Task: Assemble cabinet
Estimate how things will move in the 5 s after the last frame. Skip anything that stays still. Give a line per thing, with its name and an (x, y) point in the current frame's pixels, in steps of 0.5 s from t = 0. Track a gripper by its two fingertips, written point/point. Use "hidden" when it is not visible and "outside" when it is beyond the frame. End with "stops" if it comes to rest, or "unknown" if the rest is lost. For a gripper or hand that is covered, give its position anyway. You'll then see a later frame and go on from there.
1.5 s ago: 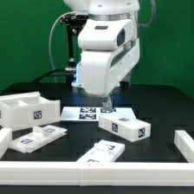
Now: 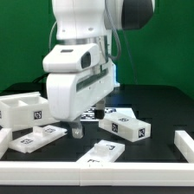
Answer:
white cabinet door with handle: (100, 154) (100, 154) (100, 154) (92, 153) (71, 151) (62, 149) (60, 149) (59, 149) stops
gripper: (82, 132)/(98, 117) (84, 152)/(103, 134) (89, 158)/(107, 140) (96, 152)/(102, 146) (76, 143)/(78, 141) (59, 142)/(61, 141) (67, 126)/(81, 119) (89, 119)/(112, 109) (107, 120)/(131, 112) (112, 128)/(135, 120) (112, 128)/(135, 120)

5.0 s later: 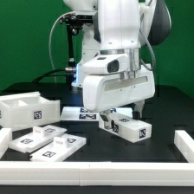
white rectangular cabinet top block: (125, 127) (126, 127) (127, 127) (127, 127) (126, 127) (117, 125) (104, 122) stops
gripper: (112, 128)/(135, 120) (113, 128)/(136, 120) (116, 124)/(139, 116) (121, 131)/(143, 122) (123, 131)/(139, 125) (106, 125)/(122, 119) (99, 126)/(115, 121) (88, 115)/(113, 107) (84, 106)/(109, 99) (56, 95)/(83, 89) (47, 94)/(75, 87)

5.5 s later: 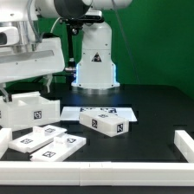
white open cabinet body: (25, 111) (25, 111) (25, 111) (26, 109) (33, 102) (47, 95) (62, 95) (76, 103) (91, 112) (105, 120) (124, 129)
gripper: (11, 102)/(42, 94) outside/(26, 99) outside/(21, 109) (2, 116)/(12, 113) (16, 102)/(19, 102) (26, 99)/(29, 98) (54, 97)/(56, 96) (61, 100)/(63, 99) (89, 111)/(90, 110) (132, 126)/(131, 125) (140, 132)/(139, 130)

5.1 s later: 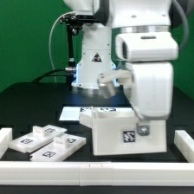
white open cabinet body: (129, 132) (143, 140) (152, 146) (159, 148) stops
gripper: (149, 135)/(148, 133) (160, 145)/(158, 143) (171, 153)/(170, 151) (182, 157)/(179, 155) (183, 160)/(176, 154) (172, 138)/(163, 125) (131, 134)/(131, 123) (117, 135)/(121, 122) (76, 135)/(90, 124) (59, 139)/(79, 126) (41, 145)/(67, 128)

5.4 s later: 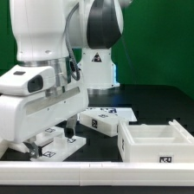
white cabinet door with handle: (59, 149) (57, 150) (55, 151) (60, 138) (68, 122) (73, 113) (90, 105) (121, 98) (129, 100) (137, 102) (146, 103)
gripper: (39, 155)/(67, 138) (45, 153)/(63, 142) (53, 148)/(55, 147) (71, 120)/(73, 119) (61, 123)/(64, 122) (70, 108)/(74, 108) (91, 97)/(94, 97) (116, 90)/(118, 90) (133, 91)/(134, 91) (136, 91)/(137, 92) (147, 96)/(147, 97)

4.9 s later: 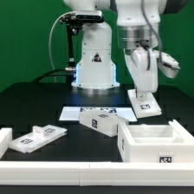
white cabinet door with handle: (144, 104) (153, 101) (159, 99) (158, 100) (159, 102) (150, 105) (152, 106) (164, 106) (160, 105) (157, 104) (154, 103)
gripper: (142, 96)/(142, 97) (153, 92)/(153, 94) (156, 93)/(157, 94) (158, 93)/(159, 94) (155, 95)/(157, 95) (144, 99)/(145, 100) (150, 100)/(151, 101) (164, 100)/(165, 100) (159, 95)/(160, 96) (146, 96)/(147, 98) (154, 97)/(155, 98)

